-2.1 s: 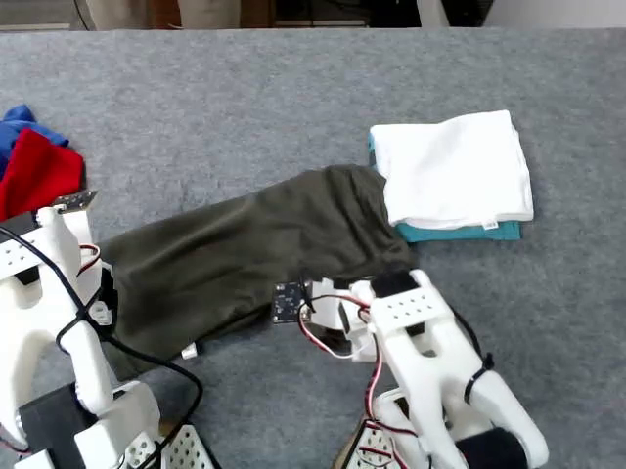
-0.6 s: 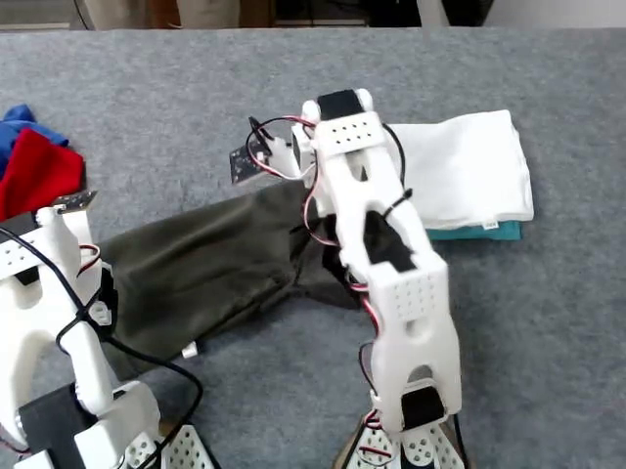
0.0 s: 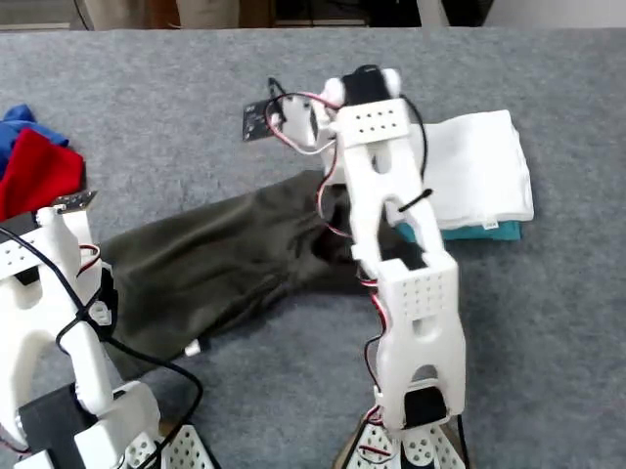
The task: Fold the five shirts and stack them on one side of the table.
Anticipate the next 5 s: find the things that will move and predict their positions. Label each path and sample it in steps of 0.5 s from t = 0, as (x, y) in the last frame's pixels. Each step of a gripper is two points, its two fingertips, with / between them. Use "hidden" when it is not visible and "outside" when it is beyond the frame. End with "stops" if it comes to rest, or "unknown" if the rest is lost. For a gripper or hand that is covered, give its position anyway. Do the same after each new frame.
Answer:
left gripper: (110, 327)/(104, 330) (110, 327)/(104, 330) (110, 327)/(104, 330) (110, 327)/(104, 330) (110, 327)/(104, 330) (110, 327)/(104, 330) (110, 327)/(104, 330) (110, 327)/(104, 330) (110, 312)/(97, 317) (104, 299)/(78, 315) (114, 310)/(84, 333)
right gripper: (343, 184)/(346, 195) (356, 216)/(358, 239) (350, 293)/(352, 317) (307, 276)/(309, 284) (276, 227)/(278, 234) (342, 200)/(342, 221) (354, 227)/(351, 244) (366, 213)/(362, 224) (344, 208)/(339, 221) (370, 208)/(366, 218) (383, 209)/(379, 218)

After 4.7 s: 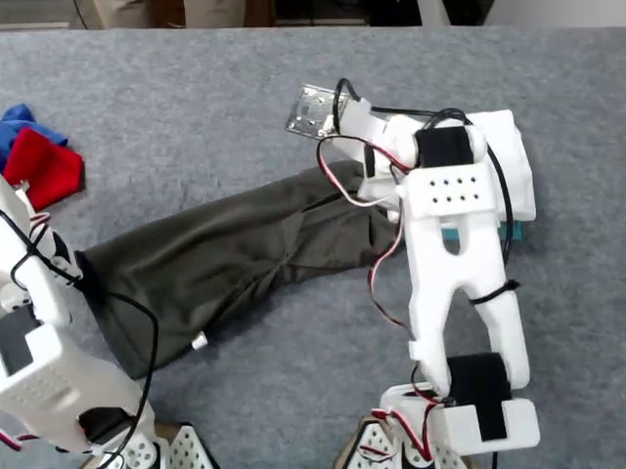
olive green shirt: (238, 256) (238, 256) (236, 257) (235, 258) (207, 262) (179, 265) (212, 258) (237, 254) (241, 254) stops
left gripper: (100, 298)/(68, 320) (123, 319)/(94, 342) (116, 321)/(98, 337) (110, 324)/(102, 332) (74, 326)/(67, 333) (38, 327)/(32, 333) (164, 260)/(157, 260) (279, 248)/(271, 245) (214, 242)/(200, 242) (111, 234)/(89, 237) (97, 255)/(72, 262)
right gripper: (383, 209)/(379, 218) (383, 209)/(379, 218) (383, 209)/(379, 218) (383, 209)/(379, 218) (384, 201)/(380, 210) (385, 193)/(381, 202) (439, 194)/(434, 203) (470, 220)/(462, 230) (397, 239)/(387, 252) (301, 255)/(290, 272) (285, 217)/(273, 235)

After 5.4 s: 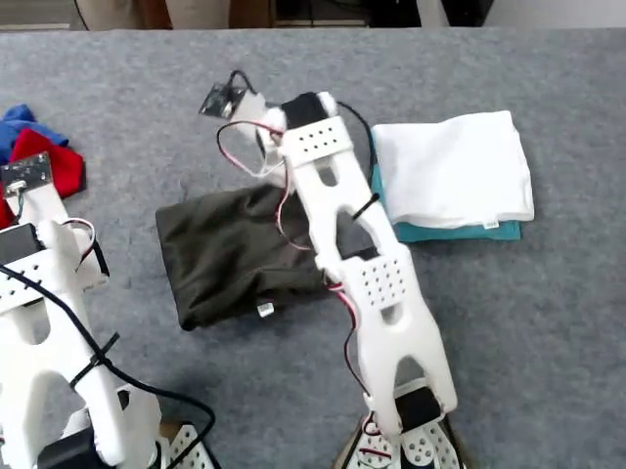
left gripper: (104, 278)/(78, 287) (119, 274)/(94, 282) (157, 253)/(131, 255) (178, 242)/(161, 242) (181, 238)/(172, 238) (177, 238)/(170, 238) (172, 237)/(165, 237) (167, 237)/(160, 237) (173, 246)/(161, 246) (170, 251)/(148, 251) (189, 302)/(162, 300)
right gripper: (288, 176)/(276, 195) (294, 165)/(283, 183) (307, 178)/(302, 187) (323, 164)/(314, 176) (321, 194)/(307, 212) (310, 234)/(297, 251) (299, 257)/(289, 270) (288, 280)/(281, 288) (308, 282)/(301, 291) (304, 234)/(291, 250) (302, 198)/(288, 215)

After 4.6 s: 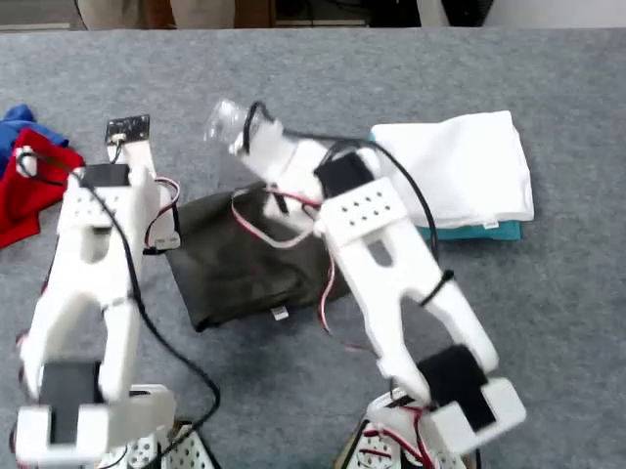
left gripper: (169, 252)/(145, 252) (194, 315)/(167, 312) (192, 280)/(166, 279) (186, 230)/(161, 232) (180, 217)/(157, 219) (166, 220)/(139, 222) (201, 301)/(175, 299) (189, 308)/(166, 306) (172, 304)/(145, 305) (148, 314)/(121, 319) (144, 317)/(117, 322)
right gripper: (302, 223)/(288, 240) (302, 192)/(288, 209) (298, 182)/(287, 195) (297, 180)/(290, 189) (315, 180)/(307, 190) (332, 176)/(317, 192) (335, 253)/(320, 269) (337, 270)/(323, 284) (356, 281)/(340, 297) (340, 286)/(315, 294) (317, 279)/(289, 282)

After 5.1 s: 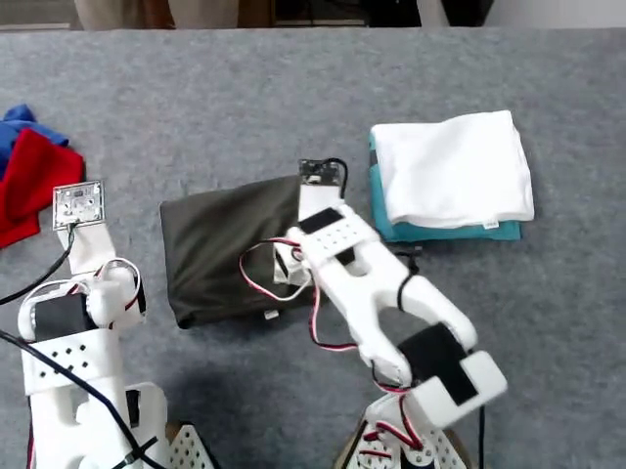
olive green shirt: (249, 252) (247, 252) (245, 252) (275, 232) (352, 182) (406, 153) (424, 156) (442, 160) (453, 162) stops
blue shirt: (22, 142) (22, 142) (22, 142) (22, 142) (22, 142) (22, 142) (22, 142) (22, 142) (21, 144) (21, 149) (21, 154)
left gripper: (144, 317)/(117, 322) (144, 317)/(117, 322) (144, 317)/(117, 322) (144, 317)/(117, 322) (144, 317)/(117, 322) (130, 310)/(104, 318) (96, 294)/(71, 308) (62, 278)/(38, 297) (41, 269)/(18, 291) outside outside
right gripper: (313, 278)/(285, 279) (300, 270)/(276, 271) (287, 264)/(271, 265) (316, 240)/(308, 241) (407, 185)/(399, 186) (470, 156)/(462, 156) (491, 164)/(484, 163) (513, 173)/(505, 171) (525, 177)/(515, 176) (523, 176)/(507, 175) (521, 174)/(500, 174)

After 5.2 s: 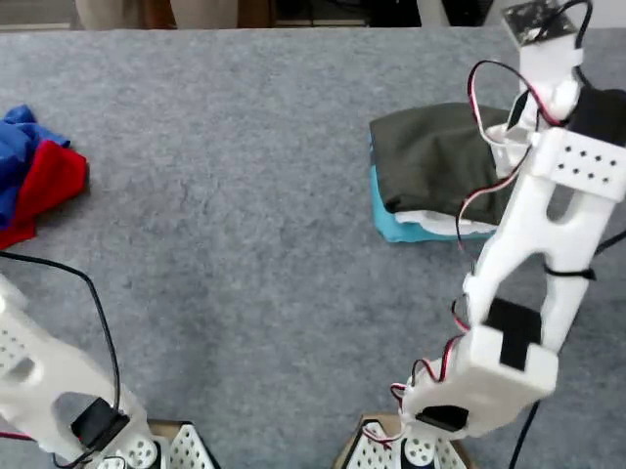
blue shirt: (21, 156) (88, 208) (155, 260) (186, 279) (181, 281) (191, 283) (206, 288) (218, 294) (223, 296) stops
red shirt: (41, 191) (38, 208) (34, 225) (35, 225) (35, 225) (40, 220) (46, 215) (43, 206) (28, 192) stops
left gripper: outside outside (205, 293)/(202, 303) (74, 233)/(61, 254) (16, 305)/(2, 317) (34, 280)/(19, 293) (55, 247)/(43, 257) (46, 224)/(39, 230) (8, 223)/(2, 229) (10, 200)/(1, 213) (10, 213)/(0, 229)
right gripper: (520, 174)/(497, 174) (496, 185)/(474, 191) (471, 195)/(452, 208) (319, 233)/(303, 253) (194, 284)/(190, 306) (254, 276)/(250, 289) (323, 290)/(318, 298) (376, 313)/(368, 324) (403, 315)/(391, 331) (360, 268)/(347, 285) (271, 256)/(260, 276)

